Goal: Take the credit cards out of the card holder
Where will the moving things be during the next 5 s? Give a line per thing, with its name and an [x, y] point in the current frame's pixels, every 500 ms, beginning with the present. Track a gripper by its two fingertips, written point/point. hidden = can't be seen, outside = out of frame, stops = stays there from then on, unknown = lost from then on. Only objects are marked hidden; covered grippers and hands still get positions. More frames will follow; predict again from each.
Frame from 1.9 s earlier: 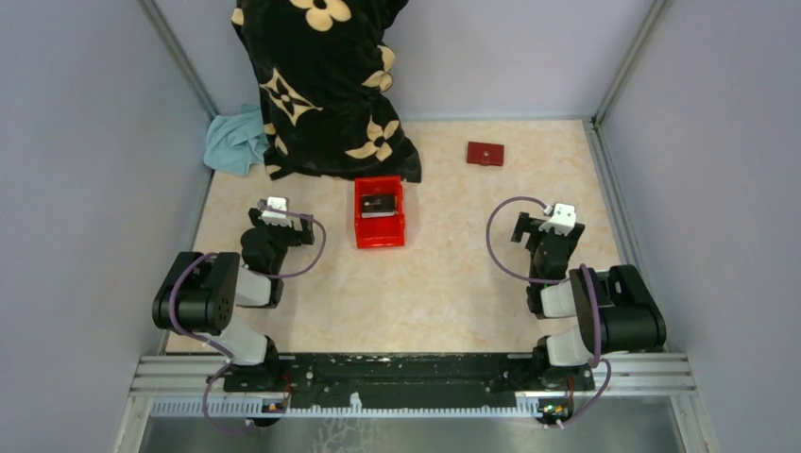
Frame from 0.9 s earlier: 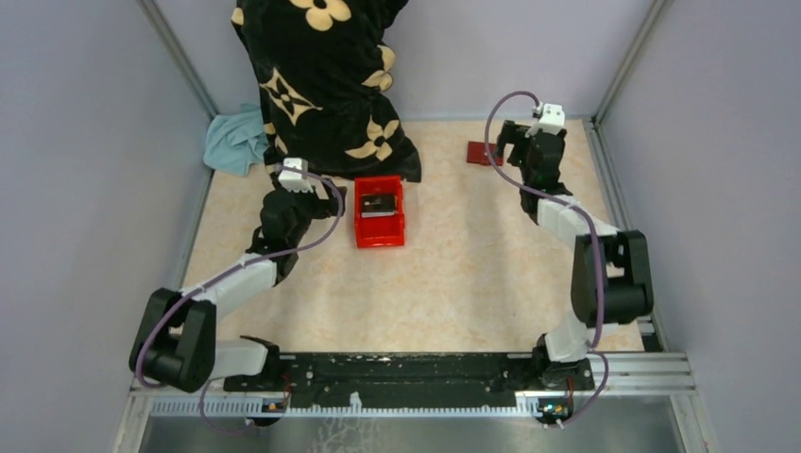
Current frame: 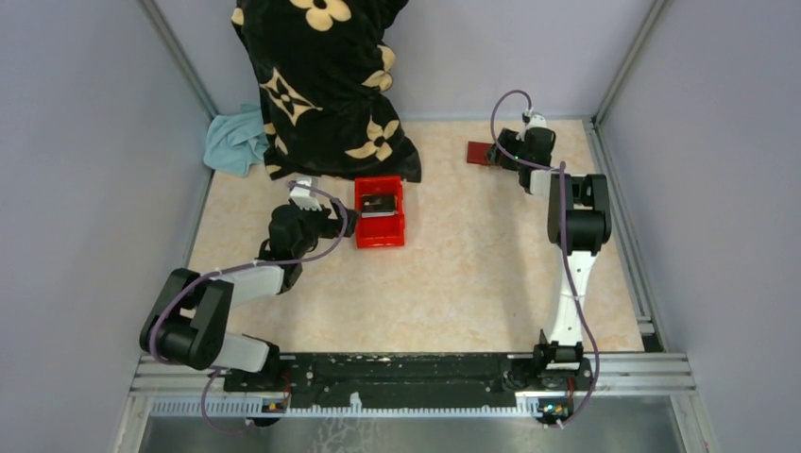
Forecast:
dark red card holder: [486, 154] [479, 153] [475, 155] [473, 165] [466, 186] [485, 203] [486, 204] [487, 204] [459, 237] [449, 263] [448, 268]
robot's left gripper: [332, 210]/[359, 211] [334, 209]/[361, 211] [332, 208]/[359, 210] [322, 209]/[350, 210] [331, 212]/[357, 210] [327, 217]/[350, 212] [333, 221]/[344, 218] [322, 223]/[344, 216] [324, 226]/[346, 217] [356, 218]/[380, 216] [415, 208]/[430, 213]
robot's right gripper: [485, 154]/[502, 157] [493, 155]/[494, 155] [489, 155]/[490, 155] [484, 161]/[484, 162] [475, 180]/[475, 180] [469, 199]/[501, 202] [464, 197]/[469, 197] [485, 180]/[493, 181] [453, 214]/[458, 214] [445, 232]/[471, 229] [446, 269]/[446, 269]

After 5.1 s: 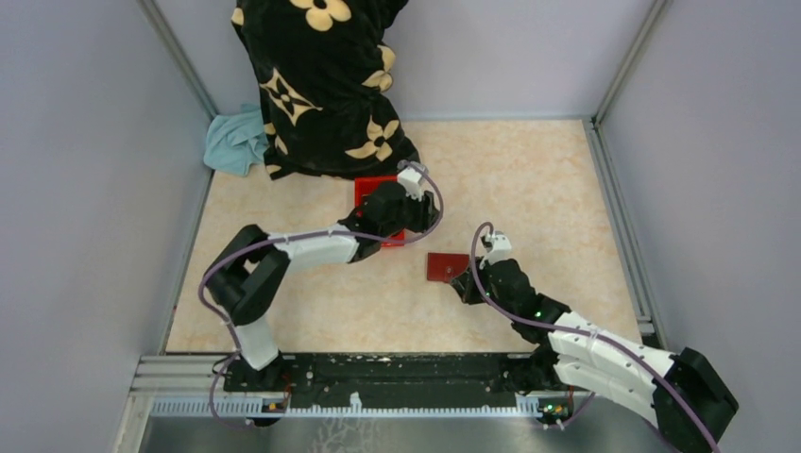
robot's left gripper: [426, 209]/[440, 214] [427, 229]/[441, 235] [433, 238]/[448, 245] [431, 244]/[445, 251] [428, 244]/[444, 249] [425, 246]/[438, 250] [431, 247]/[431, 247] [432, 247]/[432, 247] [440, 248]/[440, 248] stops
robot's right gripper: [451, 280]/[451, 280] [456, 293]/[456, 293] [465, 267]/[465, 267] [452, 245]/[453, 245] [455, 285]/[455, 285] [465, 249]/[466, 249] [449, 253]/[461, 249] [450, 253]/[463, 247] [444, 251]/[456, 245] [450, 260]/[462, 256] [450, 256]/[459, 253]

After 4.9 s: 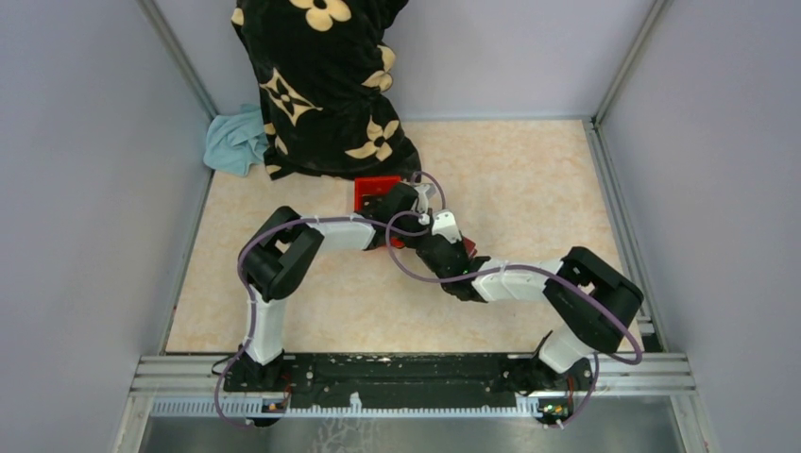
dark red card holder: [453, 254] [453, 254] [453, 256] [455, 258] [456, 259] [456, 260] [457, 260] [465, 259] stops
robot's left gripper: [440, 248]/[440, 248] [439, 248]/[439, 248] [439, 248]/[439, 248] [441, 251]/[441, 251] [442, 253]/[442, 253] [442, 253]/[442, 253] [442, 253]/[442, 253] [432, 255]/[437, 256] [424, 255]/[431, 257] [428, 253]/[434, 255] [431, 256]/[436, 258]
robot's right gripper: [450, 256]/[459, 253] [451, 251]/[462, 249] [458, 247]/[459, 247] [464, 251]/[464, 251] [465, 255]/[467, 255] [454, 256]/[473, 253] [472, 255]/[473, 255] [477, 242]/[478, 242] [477, 226]/[478, 226] [512, 234]/[512, 234] [511, 247]/[511, 248]

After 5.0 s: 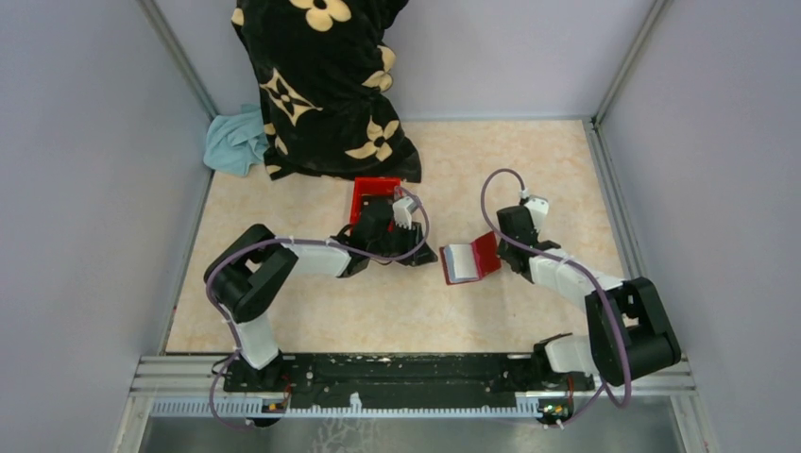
dark red card holder: [471, 259] [457, 260] [447, 264] [447, 264] [447, 264] [448, 264] [448, 264] [452, 268] [459, 270] stops
robot's left gripper: [432, 256]/[437, 258] [455, 268]/[460, 272] [453, 269]/[458, 272] [452, 269]/[456, 271] [447, 273]/[451, 275] [426, 251]/[429, 252] [425, 253]/[427, 254] [433, 259]/[436, 259] [436, 258]/[439, 259] [432, 256]/[434, 257] [414, 244]/[417, 244]
robot's right gripper: [510, 248]/[510, 248] [492, 251]/[492, 252] [488, 252]/[493, 253] [489, 244]/[492, 244] [470, 255]/[470, 255] [467, 261]/[467, 261] [465, 259]/[466, 259] [464, 257]/[464, 257] [470, 240]/[470, 240] [438, 254]/[463, 251] [430, 268]/[456, 258]

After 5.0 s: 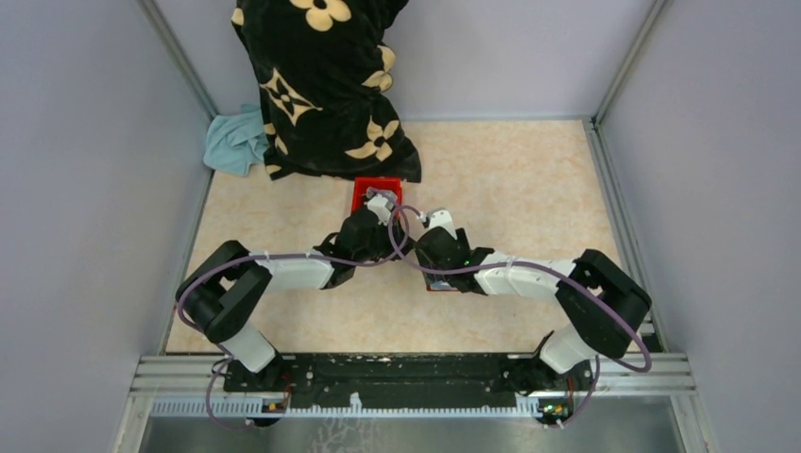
dark red card holder: [459, 270] [467, 268] [472, 266] [488, 264] [506, 268] [505, 268] [503, 267] [499, 264] [482, 266] [455, 268] [461, 268]
robot's left gripper: [413, 243]/[416, 243] [411, 243]/[413, 244] [411, 243]/[414, 244] [421, 250]/[425, 251] [423, 252]/[428, 253] [425, 251]/[429, 252] [425, 251]/[429, 253] [425, 251]/[429, 253] [425, 251]/[429, 252] [428, 253]/[432, 254] [444, 265]/[448, 267]
robot's right gripper: [431, 269]/[456, 259] [442, 266]/[453, 262] [448, 262]/[448, 261] [477, 254]/[478, 254] [496, 252]/[496, 252] [479, 261]/[509, 264] [482, 260]/[500, 262] [488, 256]/[489, 256] [474, 254]/[475, 254] [455, 255]/[455, 255] [456, 257]/[456, 257]

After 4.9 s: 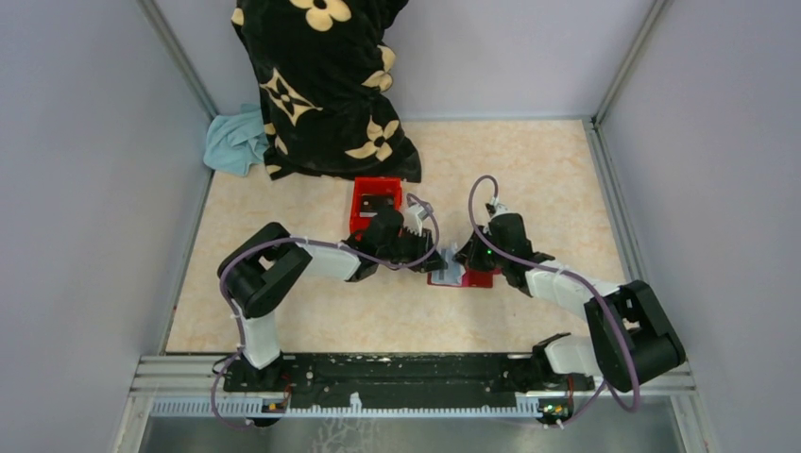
robot's left gripper: [443, 263]/[447, 265] [451, 272]/[454, 274] [452, 272]/[455, 274] [452, 272]/[456, 273] [450, 270]/[454, 272] [452, 271]/[456, 272] [473, 267]/[477, 270] [474, 266]/[478, 269] [450, 257]/[454, 260] [428, 258]/[428, 258] [426, 258]/[426, 258]
robot's right gripper: [455, 257]/[456, 257] [453, 259]/[458, 260] [453, 262]/[469, 263] [447, 263]/[465, 261] [447, 261]/[463, 258] [458, 260]/[469, 259] [492, 255]/[503, 258] [485, 260]/[485, 260] [478, 267]/[478, 267] [478, 263]/[479, 263] [477, 257]/[477, 257]

